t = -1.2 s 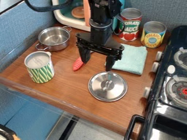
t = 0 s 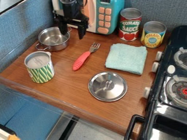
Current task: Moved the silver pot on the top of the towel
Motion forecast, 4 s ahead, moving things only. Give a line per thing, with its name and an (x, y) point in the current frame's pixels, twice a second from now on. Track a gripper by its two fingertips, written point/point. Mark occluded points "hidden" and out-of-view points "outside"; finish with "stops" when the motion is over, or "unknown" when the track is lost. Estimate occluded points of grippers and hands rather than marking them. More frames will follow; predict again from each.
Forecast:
silver pot: (54, 39) (54, 39) (51, 39) (64, 36) (77, 32) (93, 33) (122, 52) (125, 54) (126, 57)
black robot gripper: (64, 35)/(81, 39) (59, 40)/(74, 43) (60, 44)/(66, 48) (74, 41)/(79, 44) (88, 38)/(92, 40) (105, 38)/(108, 41) (136, 56)/(139, 59) (139, 60)/(143, 62) (130, 58)/(146, 61)

